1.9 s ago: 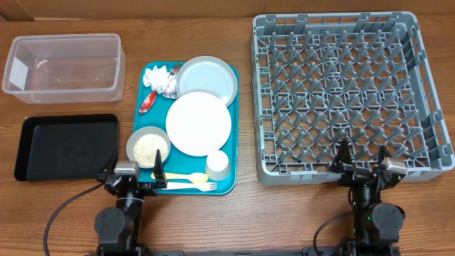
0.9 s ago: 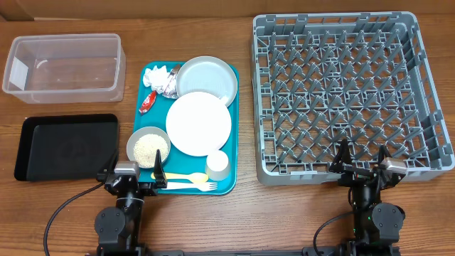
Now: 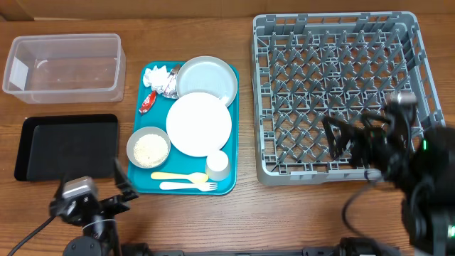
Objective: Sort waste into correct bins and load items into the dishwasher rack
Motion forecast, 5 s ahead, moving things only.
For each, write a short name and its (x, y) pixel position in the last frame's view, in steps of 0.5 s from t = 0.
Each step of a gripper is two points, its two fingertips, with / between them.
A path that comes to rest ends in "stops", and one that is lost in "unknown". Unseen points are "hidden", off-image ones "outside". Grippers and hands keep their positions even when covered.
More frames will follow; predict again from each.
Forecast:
white cup: (218, 165) (218, 165) (218, 165) hidden hidden hidden hidden hidden hidden (414, 95) (408, 100)
robot's left gripper: (66, 175)/(112, 158) (56, 154)/(104, 140) (10, 146)/(59, 126) (18, 148)/(65, 130) (25, 149)/(69, 131) (35, 150)/(75, 133) (46, 154)/(83, 138) (50, 156)/(86, 140) stops
robot's right gripper: (321, 119)/(357, 113) (252, 121)/(277, 112) (208, 169)/(238, 152) (203, 178)/(230, 161) (203, 170)/(228, 154) (207, 167)/(229, 154) (212, 168)/(231, 157) (213, 145)/(234, 133) (294, 102)/(320, 99) (405, 79)/(430, 92) (411, 85)/(432, 99)

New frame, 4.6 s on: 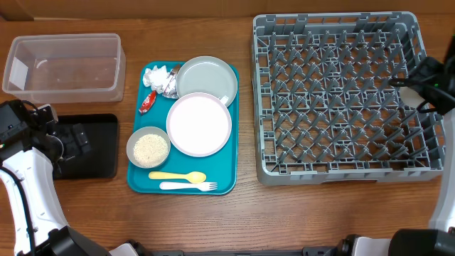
white cup: (414, 95) (406, 102) (400, 110) (395, 112) (396, 112) (397, 112) (397, 112) (397, 112) (397, 112) (397, 112) hidden
pale pink plate: (198, 124) (198, 124) (198, 124) (198, 124) (198, 124) (198, 124) (199, 124) (201, 125) (205, 115) (260, 80) (368, 46)
robot's right gripper: (418, 79)/(442, 94) (409, 87)/(430, 100) (400, 88)/(431, 107) (382, 90)/(409, 107) (269, 93)/(295, 89) (218, 121)/(237, 116) (225, 122)/(238, 119) (233, 121)/(233, 121) (241, 112)/(242, 112) (296, 82)/(297, 82) (403, 58)/(403, 58)

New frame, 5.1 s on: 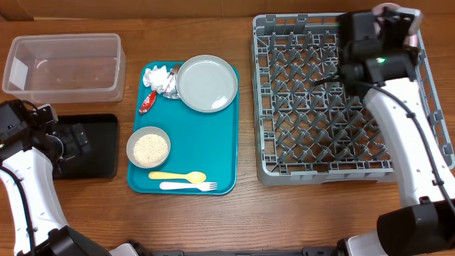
pale pink plate: (391, 40) (411, 46) (404, 53) (397, 58) (393, 63) stops
grey plate: (207, 83) (207, 83) (207, 83) (207, 83) (207, 83) (207, 83) (207, 83) (207, 83) (205, 99) (199, 129) (200, 128)
robot's right gripper: (417, 59)/(417, 59) (433, 49)/(433, 49) (429, 57)/(429, 57) (422, 61)/(422, 61) (362, 59)/(386, 54) (269, 77)/(286, 75) (213, 102)/(227, 102) (197, 116)/(209, 108) (195, 140)/(211, 130) (176, 167)/(189, 152) (217, 94)/(235, 84)

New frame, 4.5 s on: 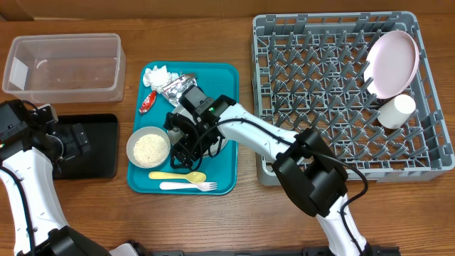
grey plate: (199, 129) (200, 128) (200, 127) (201, 122) (208, 95) (315, 42) (371, 34) (376, 49) (378, 58) (376, 65) (373, 70)
robot's right gripper: (176, 167)/(189, 152) (217, 94)/(235, 84) (219, 116)/(231, 110) (227, 112)/(227, 112) (237, 80)/(237, 80) (375, 23)/(375, 23) (417, 18)/(417, 18) (414, 39)/(415, 38) (420, 36)/(421, 36) (410, 54)/(410, 54) (377, 49)/(419, 38)

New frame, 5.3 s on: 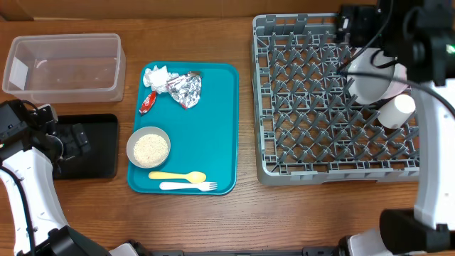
yellow spoon: (178, 176) (178, 176) (178, 176) (178, 176) (178, 176) (178, 176) (178, 176) (182, 172) (189, 164) (198, 151) (218, 130)
robot's right gripper: (323, 24)/(366, 23) (215, 87)/(242, 75) (228, 80)/(260, 76) (209, 154)/(224, 144) (179, 199)/(185, 182) (180, 182)/(189, 164) (184, 180)/(189, 169) (189, 174)/(192, 168) (196, 172)/(196, 171) (205, 169)/(205, 169) (225, 130)/(226, 129)

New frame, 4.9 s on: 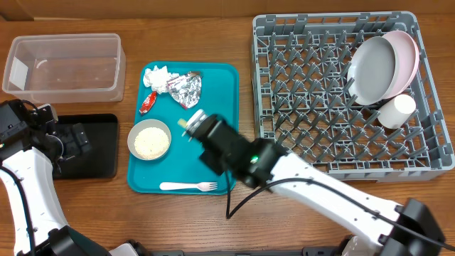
yellow spoon: (206, 140) (266, 87) (269, 108) (265, 115) stops
pale pink fork: (189, 186) (189, 186) (189, 186) (189, 186) (189, 186) (189, 186) (190, 179) hidden (198, 164) (236, 119) (269, 93)
robot's right gripper: (214, 143)/(215, 142) (266, 93)/(267, 93) (261, 103)/(279, 100) (223, 133)/(234, 126) (197, 196)/(201, 180) (198, 190)/(201, 178) (198, 181)/(199, 176) (202, 178)/(203, 175) (207, 173)/(208, 172) (226, 135)/(226, 134) (281, 97)/(281, 97)

